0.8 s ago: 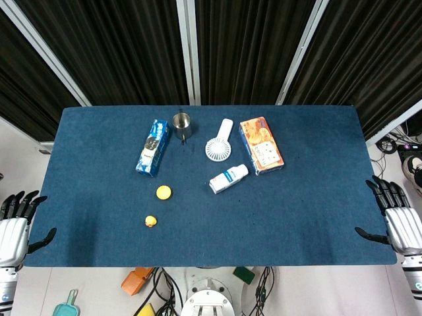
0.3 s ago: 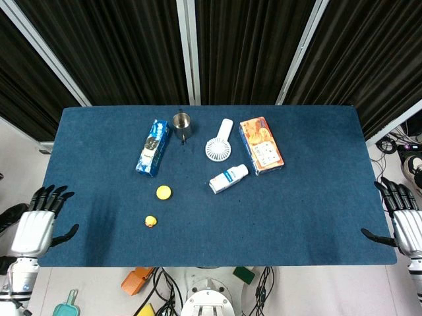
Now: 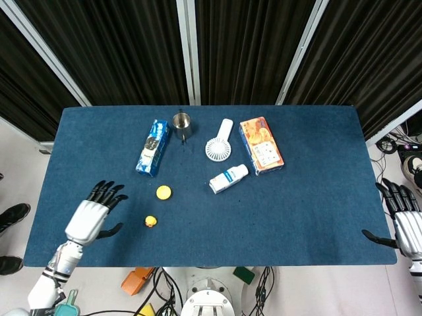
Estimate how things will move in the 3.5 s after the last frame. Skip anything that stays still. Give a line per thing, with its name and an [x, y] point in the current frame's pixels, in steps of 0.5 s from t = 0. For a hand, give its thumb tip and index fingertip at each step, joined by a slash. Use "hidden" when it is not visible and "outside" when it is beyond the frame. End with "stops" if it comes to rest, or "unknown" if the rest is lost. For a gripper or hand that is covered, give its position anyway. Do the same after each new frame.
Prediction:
small yellow toy duck: [151, 221] [151, 221] [151, 221] [151, 217] [158, 201] [164, 192] stops
left robot hand: [122, 224]/[127, 197] [145, 229]/[154, 203] [149, 228]/[156, 210] [150, 223]/[154, 209] [158, 207]/[161, 194] [164, 198]/[167, 184] [163, 198]/[166, 184] [154, 195]/[160, 175]

